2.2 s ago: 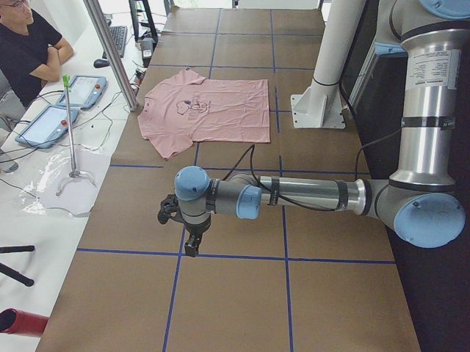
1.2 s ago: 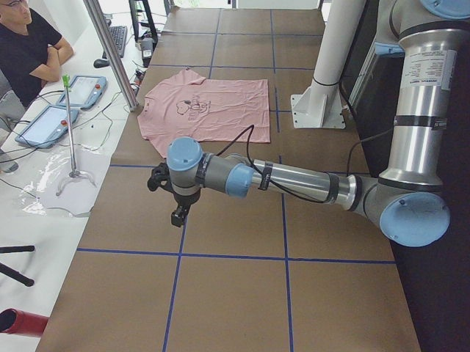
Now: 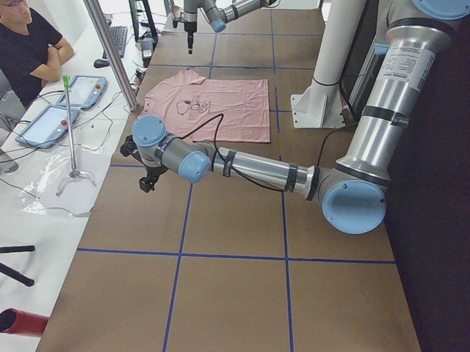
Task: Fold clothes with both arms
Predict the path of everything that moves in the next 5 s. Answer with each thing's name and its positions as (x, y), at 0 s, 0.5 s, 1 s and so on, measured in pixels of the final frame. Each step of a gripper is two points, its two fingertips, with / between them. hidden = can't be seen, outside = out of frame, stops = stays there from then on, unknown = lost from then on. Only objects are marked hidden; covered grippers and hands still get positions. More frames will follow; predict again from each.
robot's left gripper: (152, 188)/(168, 169) (152, 187)/(167, 168) (152, 186)/(167, 167) (152, 186)/(168, 167) (152, 186)/(168, 167) (152, 187)/(168, 167) (152, 187)/(167, 168) (152, 187)/(167, 168) (150, 176)/(163, 157) (166, 156)/(171, 139) (170, 154)/(173, 139)
robot's right gripper: (190, 59)/(190, 53) (188, 68)/(188, 61) (188, 72)/(188, 64) (189, 73)/(189, 68) (188, 72)/(188, 71) (183, 72)/(183, 72) (180, 84)/(180, 84) (178, 91)/(178, 89) (181, 91)/(182, 84) (190, 67)/(193, 60) (198, 47)/(200, 41)

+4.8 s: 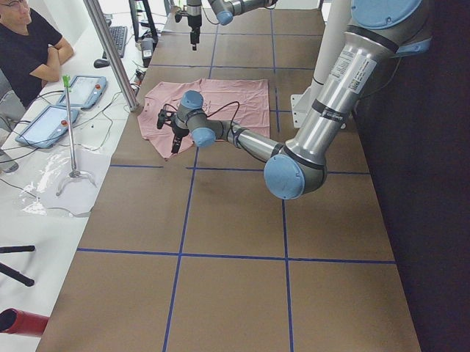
robot's left gripper: (173, 152)/(177, 137) (164, 158)/(168, 145) (163, 162)/(166, 150) (163, 162)/(165, 152) (164, 156)/(164, 156) (163, 134)/(163, 134) (170, 115)/(170, 115) (173, 114)/(173, 114) (173, 109)/(173, 105) (188, 110)/(187, 95) (209, 115)/(208, 99)
robot's right gripper: (195, 52)/(198, 46) (200, 45)/(201, 39) (200, 44)/(201, 39) (200, 44)/(201, 38) (200, 44)/(201, 38) (200, 44)/(202, 39) (201, 45)/(202, 39) (201, 45)/(202, 39) (201, 45)/(202, 39) (207, 44)/(209, 38) (229, 50)/(231, 44)

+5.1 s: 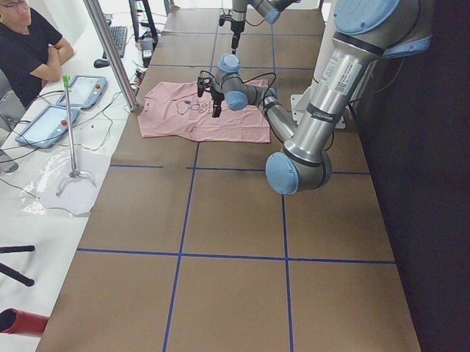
robot's left gripper: (213, 116)/(213, 101) (220, 120)/(220, 105) (222, 120)/(221, 104) (226, 118)/(225, 103) (226, 118)/(225, 102) (226, 116)/(225, 101) (226, 116)/(225, 100) (232, 118)/(230, 103) (259, 130)/(253, 117) (269, 140)/(262, 128) (269, 142)/(262, 131)
robot's right gripper: (233, 55)/(236, 48) (252, 75)/(254, 68) (259, 84)/(260, 76) (262, 84)/(264, 76) (264, 85)/(265, 76) (265, 85)/(266, 79) (265, 82)/(265, 82) (265, 80)/(265, 80) stops

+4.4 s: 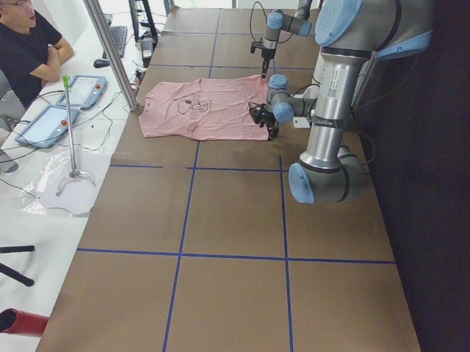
pink printed T-shirt: (207, 109) (207, 109) (207, 109) (207, 109) (210, 108) (216, 108) (222, 108) (223, 109) (215, 111) (208, 112) (205, 112)
robot's left gripper: (269, 139)/(261, 127) (269, 142)/(262, 130) (270, 143)/(263, 132) (269, 142)/(264, 134) (268, 137)/(267, 137) (272, 132)/(271, 132) (285, 118)/(285, 117) (289, 113)/(289, 113) (266, 113)/(266, 113) (230, 118)/(230, 118) (192, 128)/(192, 128)
robot's right gripper: (263, 79)/(263, 78) (263, 79)/(263, 78) (263, 78)/(263, 78) (263, 78)/(263, 78) (263, 78)/(263, 78) (265, 75)/(265, 75) (277, 66)/(277, 65) (281, 64)/(281, 63) (253, 64)/(253, 63) (217, 66)/(217, 66) (191, 73)/(191, 73)

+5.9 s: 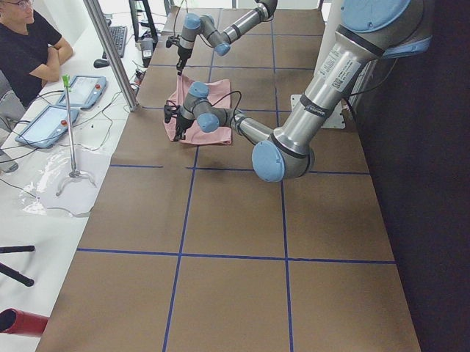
pink printed T-shirt: (200, 113) (200, 113) (199, 113) (199, 113) (199, 114) (199, 114) (199, 114) (200, 113) (201, 113) (210, 109) (229, 102)
robot's left gripper: (176, 141)/(176, 141) (175, 134)/(175, 134) (176, 137)/(175, 130) (177, 137)/(176, 123) (182, 132)/(181, 118) (188, 129)/(186, 115) (189, 129)/(187, 114) (189, 129)/(187, 114) (189, 129)/(187, 114) (189, 128)/(187, 114) (193, 124)/(192, 109)
robot's right gripper: (180, 76)/(180, 76) (180, 76)/(180, 76) (182, 79)/(184, 76) (193, 76)/(195, 69) (215, 80)/(218, 72) (224, 85)/(226, 77) (225, 87)/(227, 79) (226, 87)/(227, 82) (227, 86)/(227, 84) (240, 79)/(240, 78) (278, 75)/(278, 75)

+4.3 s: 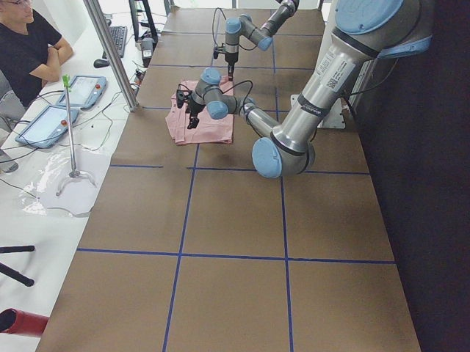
pink printed T-shirt: (201, 112) (221, 105) (240, 98) (255, 93) (255, 94) (255, 94) (254, 94) (251, 95) (248, 96) (235, 102) (224, 107)
robot's left gripper: (189, 129)/(187, 114) (190, 126)/(188, 111) (196, 122)/(195, 107) (213, 119)/(210, 104) (246, 120)/(240, 107) (256, 127)/(249, 116) (254, 128)/(249, 120) (249, 123)/(249, 123) (235, 123)/(234, 122) (205, 123)/(205, 122) (179, 117)/(179, 117)
robot's right gripper: (230, 82)/(230, 82) (261, 75)/(261, 75) (295, 77)/(295, 76) (292, 74)/(291, 69) (267, 64)/(268, 59) (259, 59)/(260, 55) (257, 58)/(259, 54) stops

